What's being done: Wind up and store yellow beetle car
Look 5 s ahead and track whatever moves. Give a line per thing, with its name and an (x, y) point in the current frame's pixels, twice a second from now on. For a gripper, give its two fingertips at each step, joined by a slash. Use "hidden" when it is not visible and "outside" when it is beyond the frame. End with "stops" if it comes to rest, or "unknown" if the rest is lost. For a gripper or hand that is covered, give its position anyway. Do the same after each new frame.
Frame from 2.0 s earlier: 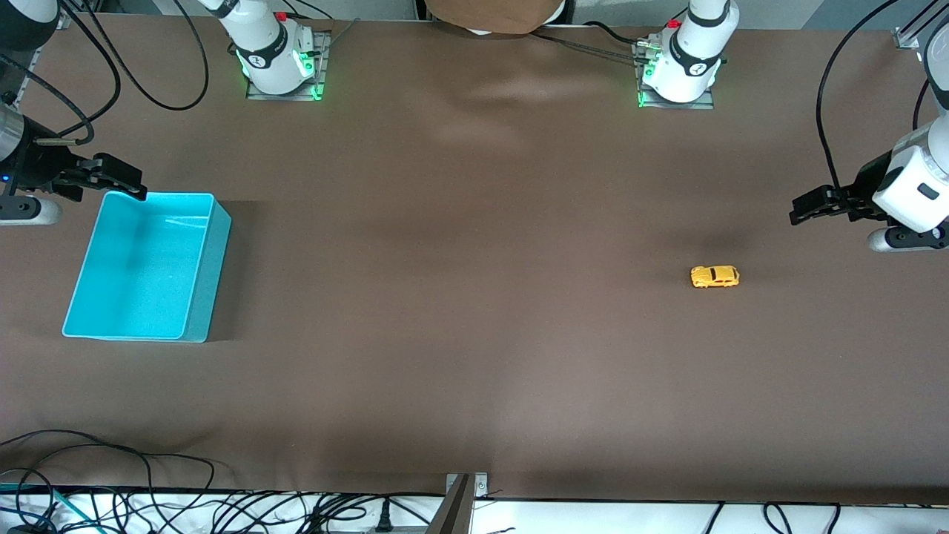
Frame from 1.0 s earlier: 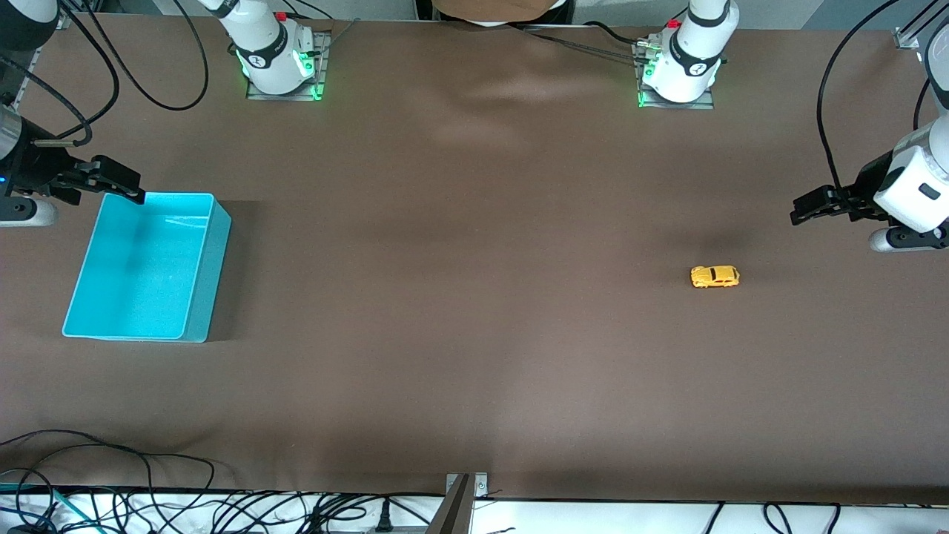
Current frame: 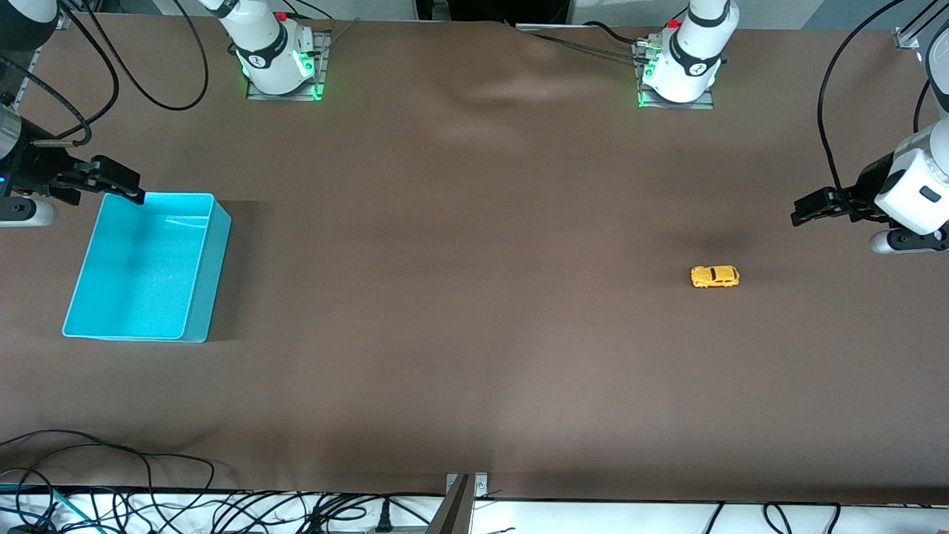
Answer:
robot's left gripper: (795, 220)/(848, 217) (794, 220)/(847, 217) (793, 221)/(846, 217) (796, 222)/(848, 216) (792, 255)/(825, 223) (770, 283)/(777, 240) (751, 296)/(745, 256) (728, 292)/(721, 254) (723, 289)/(717, 252) (719, 283)/(714, 254) (718, 279)/(714, 263)

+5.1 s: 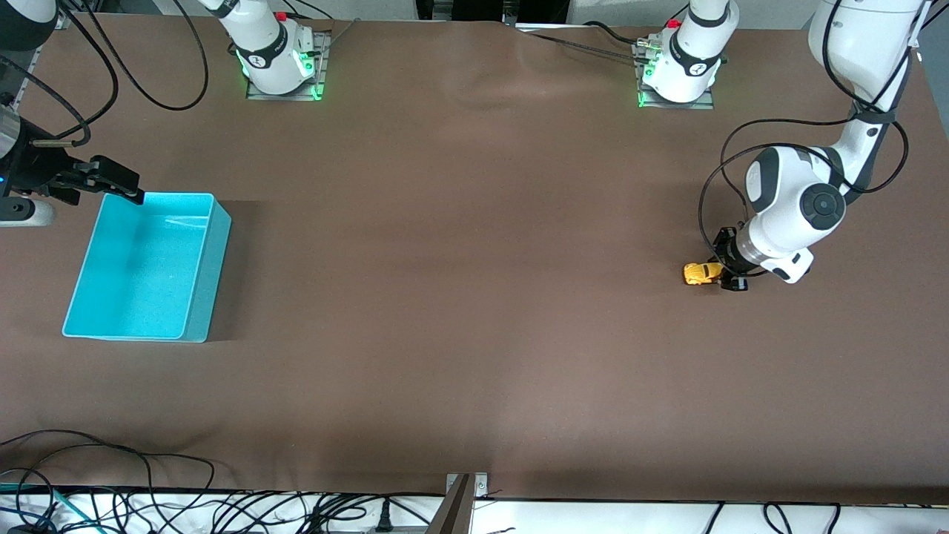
yellow toy beetle car: (707, 273) (667, 267) (659, 263) (695, 267) (737, 268) (744, 268) (747, 271) (744, 273) (677, 274) (475, 284) (242, 304)
robot's left gripper: (714, 280)/(711, 264) (671, 275)/(669, 258) (661, 269)/(659, 253) (700, 273)/(698, 257) (746, 276)/(743, 260) (750, 276)/(747, 260) (753, 277)/(750, 260) (755, 295)/(748, 263) (757, 298)/(749, 262) (763, 303)/(757, 266) (779, 317)/(786, 276)

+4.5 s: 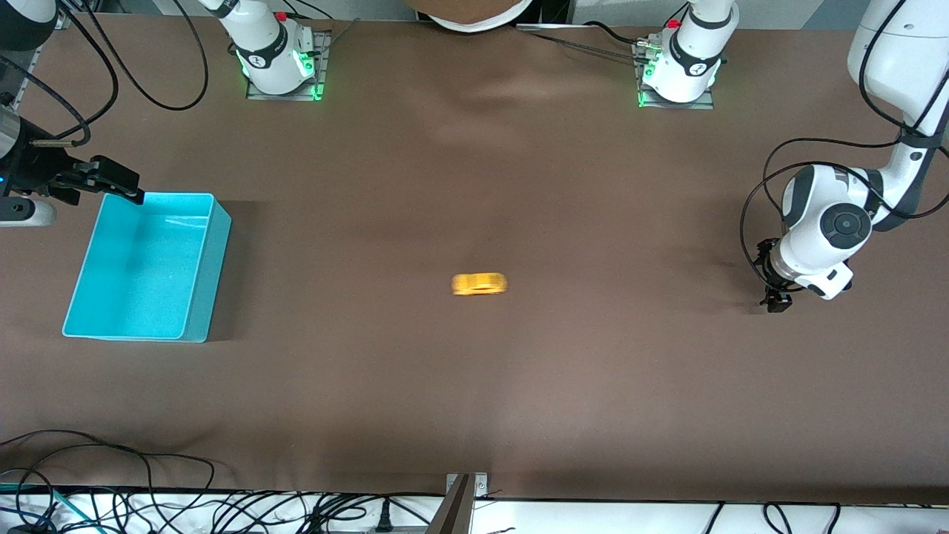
yellow toy beetle car: (479, 283) (242, 304) (259, 309) stops
robot's left gripper: (763, 303)/(757, 266) (779, 317)/(785, 276) (790, 308)/(819, 274) (795, 290)/(839, 266) (781, 284)/(831, 266) (778, 268)/(832, 258) (778, 267)/(830, 259) (778, 267)/(831, 260) (776, 266)/(828, 260) stops
robot's right gripper: (80, 199)/(139, 198) (80, 199)/(138, 198) (78, 202)/(137, 201) (84, 205)/(142, 204) (105, 224)/(159, 223) (148, 268)/(198, 264) (186, 301)/(231, 289) (215, 305)/(249, 277) (234, 311)/(256, 275) (247, 323)/(262, 286) (256, 320)/(269, 287)

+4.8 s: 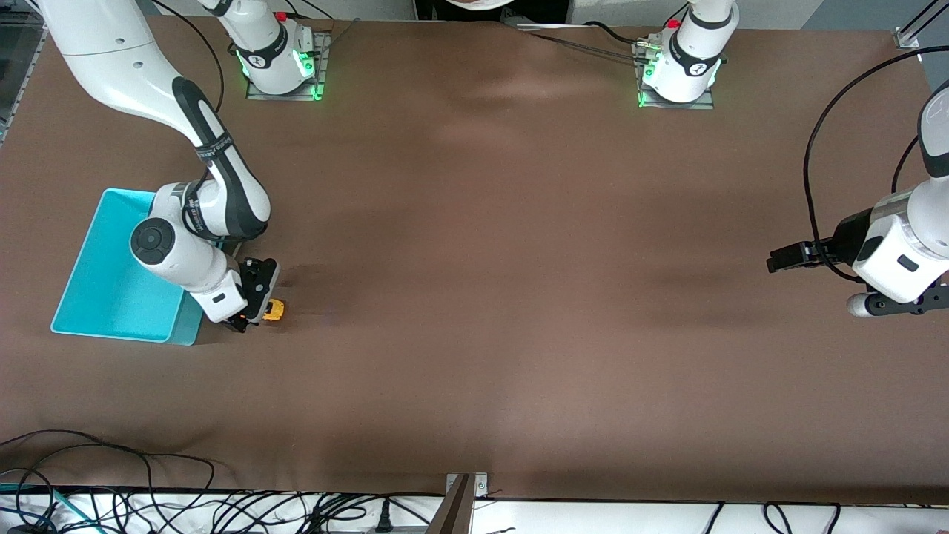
yellow toy beetle car: (259, 309) (259, 309) (254, 303) (225, 276) (171, 246) (153, 237) stops
robot's right gripper: (254, 322)/(268, 285) (259, 317)/(268, 293) (255, 315)/(262, 296) (227, 286)/(234, 265) (167, 260)/(170, 237) (138, 238)/(136, 218) (151, 238)/(148, 219) (163, 244)/(160, 226) (161, 251)/(156, 217) (135, 251)/(131, 214) (114, 254)/(120, 213)

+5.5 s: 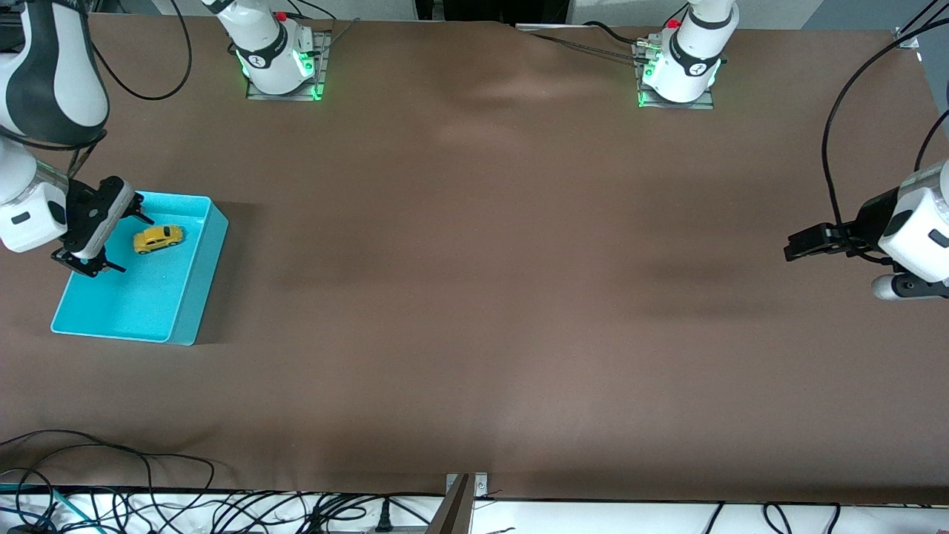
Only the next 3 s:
robot's left gripper: (787, 254)/(843, 250) (797, 249)/(854, 249) (801, 244)/(858, 243) (808, 248)/(864, 246) (808, 249)/(863, 247) (809, 251)/(864, 249) (816, 251)/(870, 248)
robot's right gripper: (121, 267)/(146, 224) (107, 239)/(156, 208) (121, 217)/(176, 205) (79, 182)/(139, 173) (77, 182)/(138, 179) (70, 183)/(133, 182) (69, 183)/(132, 182)

